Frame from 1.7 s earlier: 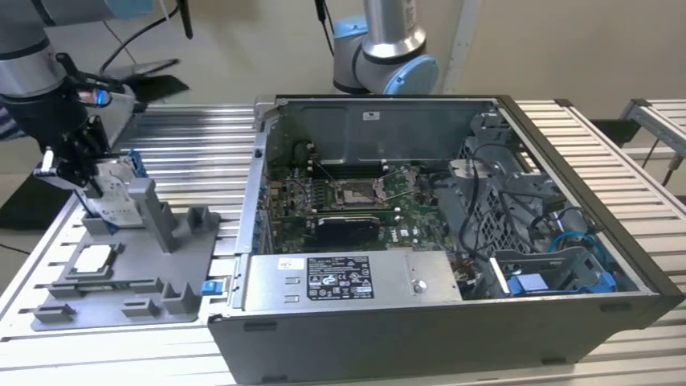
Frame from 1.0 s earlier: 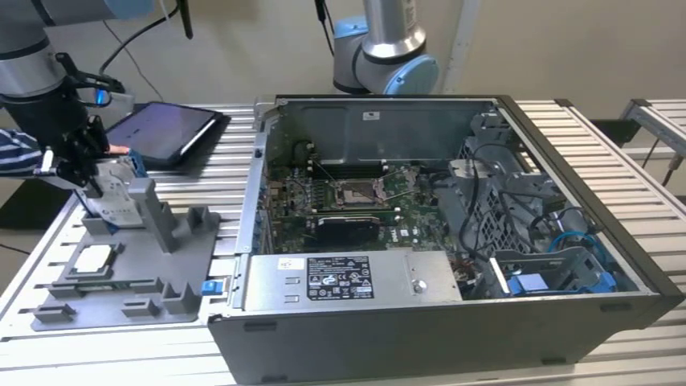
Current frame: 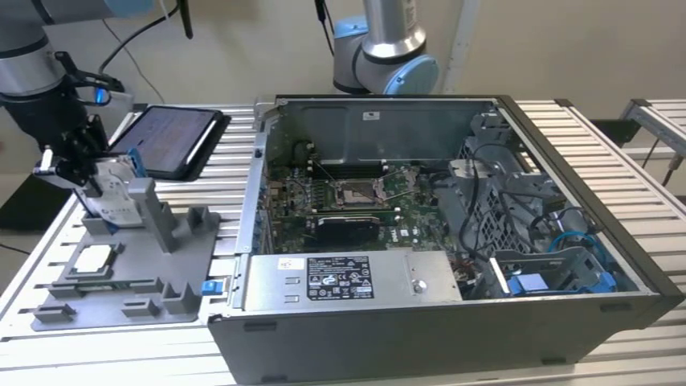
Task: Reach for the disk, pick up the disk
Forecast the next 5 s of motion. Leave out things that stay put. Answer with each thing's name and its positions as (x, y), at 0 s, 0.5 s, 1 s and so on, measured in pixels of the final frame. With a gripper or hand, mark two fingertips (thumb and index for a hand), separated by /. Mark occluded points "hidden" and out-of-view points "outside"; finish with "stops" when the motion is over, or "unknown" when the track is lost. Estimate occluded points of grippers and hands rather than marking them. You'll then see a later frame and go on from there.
hard disk in blue caddy: (116, 191) (113, 188) (111, 183) (108, 178) (107, 176) (105, 173) (104, 171) (102, 169) stops
hand on the left: outside outside outside (102, 162)/(116, 155) (106, 165)/(120, 158) (110, 168)/(123, 161) (115, 170)/(127, 164) (119, 173)/(131, 167) (139, 164)/(131, 170) (131, 162)/(124, 165) (107, 166)/(116, 156)
gripper: (99, 191)/(99, 191) (98, 189)/(98, 189) (95, 184)/(95, 184) (92, 180)/(92, 180) (88, 173)/(88, 173) (87, 172)/(87, 172) (86, 169)/(86, 169) (85, 167)/(85, 167) stops

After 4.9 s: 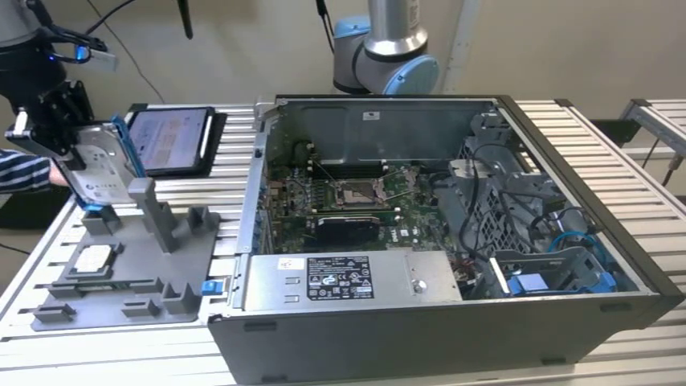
hard disk in blue caddy: (100, 165) (98, 162) (97, 158) (95, 155) (93, 150) (90, 144) (86, 138) (84, 134) (82, 130) (80, 125) (77, 121)
hand on the left: (107, 166)/(116, 157) (107, 164)/(116, 154) (106, 162)/(116, 151) (106, 159)/(116, 148) (109, 157)/(119, 145) (111, 152)/(123, 143) (119, 144)/(132, 141) (146, 131)/(165, 136) (173, 118)/(198, 131) (183, 110)/(207, 122) (190, 103)/(210, 112)
gripper: (83, 164)/(83, 164) (81, 161)/(81, 161) (79, 158)/(79, 158) (77, 155)/(77, 155) (74, 150)/(74, 150) (70, 144)/(70, 144) (66, 137)/(66, 137) (63, 132)/(63, 132) (60, 128)/(60, 128) (58, 125)/(58, 125) (55, 120)/(55, 120)

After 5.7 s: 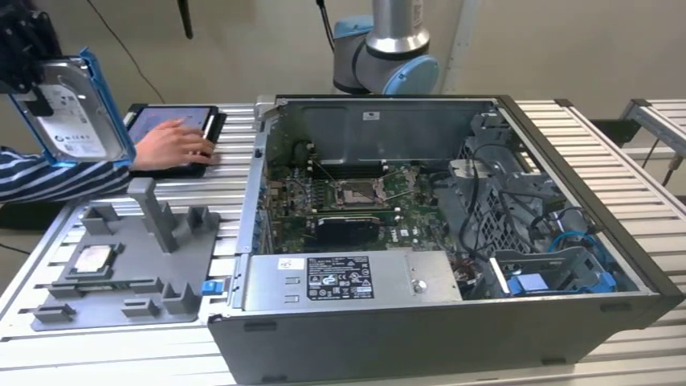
hard disk in blue caddy: (73, 112) (70, 105) (66, 98) (62, 89) (59, 80) (56, 75) (61, 74) (74, 73) (91, 73) (107, 73) (124, 73)
hand on the left: (187, 119)/(205, 132) (176, 124)/(199, 132) (169, 125)/(195, 131) (166, 122)/(193, 127) (164, 120)/(190, 124) (162, 120)/(190, 127) (159, 119)/(187, 125) (152, 115)/(181, 123) (153, 117)/(184, 124) (156, 120)/(188, 127) (159, 122)/(192, 130)
gripper: (50, 111)/(50, 111) (46, 105)/(46, 105) (43, 100)/(43, 100) (39, 92)/(39, 92) (31, 80)/(31, 80) (26, 72)/(26, 72) (27, 72)/(27, 72) (42, 72)/(42, 72) (61, 72)/(61, 72) (80, 71)/(80, 71) (99, 71)/(99, 71)

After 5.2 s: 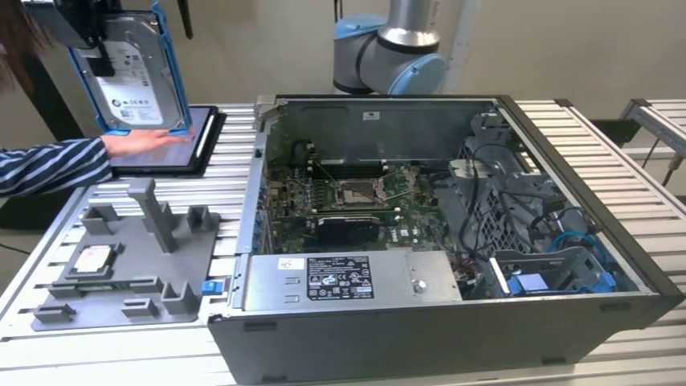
hard disk in blue caddy: (131, 73) (149, 73) (168, 72) (186, 72) (204, 72) (221, 71) (239, 71) (258, 71) (277, 71) (297, 71) (316, 71)
tablet with black cover: (167, 139) (166, 139) (165, 139) (165, 139) (155, 136) (133, 129) (112, 121) hidden hidden hidden hidden
light purple smartphone: hidden hidden hidden hidden (155, 81) (137, 72) (118, 64) hidden hidden hidden hidden
hand on the left: (161, 123)/(194, 131) (154, 128)/(180, 144) (147, 133)/(166, 157) (140, 138)/(152, 170) (127, 140)/(134, 174) (103, 139)/(111, 164) (79, 139)/(88, 154) outside outside outside outside
hand on the right: outside outside outside outside (155, 70)/(163, 90) (138, 63)/(148, 82) (121, 55)/(133, 73) outside outside outside outside
gripper: (107, 71)/(107, 71) (126, 71)/(126, 71) (145, 71)/(145, 71) (164, 71)/(164, 71) (183, 71)/(183, 71) (202, 70)/(202, 70) (220, 70)/(220, 70) (239, 70)/(239, 70) (257, 70)/(257, 70) (275, 70)/(275, 70) (294, 70)/(294, 70)

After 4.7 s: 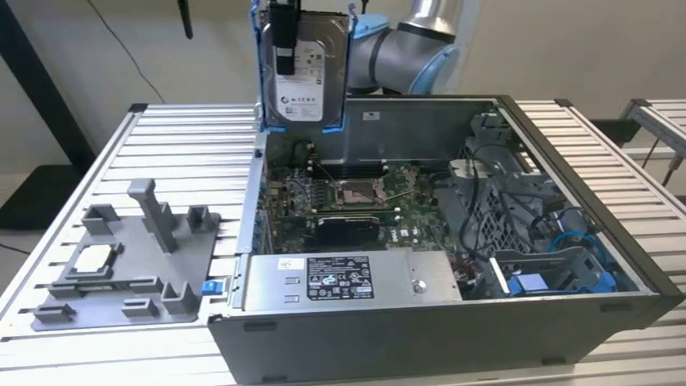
hard disk in blue caddy: (304, 71) (323, 71) (339, 71) (353, 71) (367, 71) (377, 71) (379, 71) (381, 71) (381, 71) (382, 73) (385, 77)
gripper: (283, 70)/(283, 70) (301, 70)/(301, 70) (318, 70)/(318, 70) (332, 70)/(332, 70) (345, 70)/(345, 70) (355, 70)/(355, 70) (359, 70)/(359, 70) (359, 70)/(359, 70) (360, 70)/(360, 70) (361, 72)/(361, 72) (364, 77)/(364, 77)

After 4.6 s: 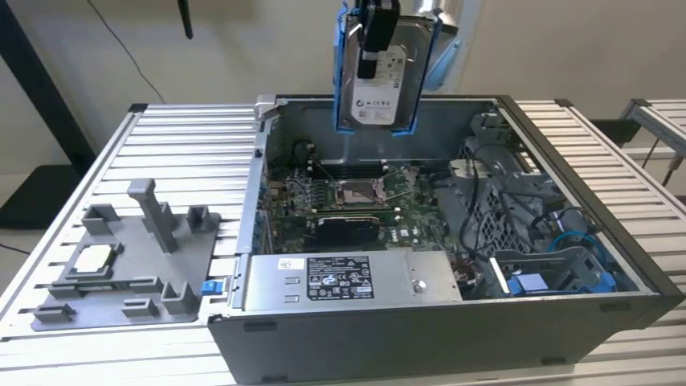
hard disk in blue caddy: (383, 74) (386, 78) (391, 84) (395, 90) (399, 96) (403, 104) (407, 110) (412, 118) (417, 127) (421, 135) (426, 144)
gripper: (361, 73)/(361, 73) (365, 78)/(365, 78) (368, 84)/(368, 84) (371, 90)/(371, 90) (375, 96)/(375, 96) (378, 102)/(378, 102) (381, 110)/(381, 110) (385, 118)/(385, 118) (388, 126)/(388, 126) (392, 135)/(392, 135) (396, 144)/(396, 144)

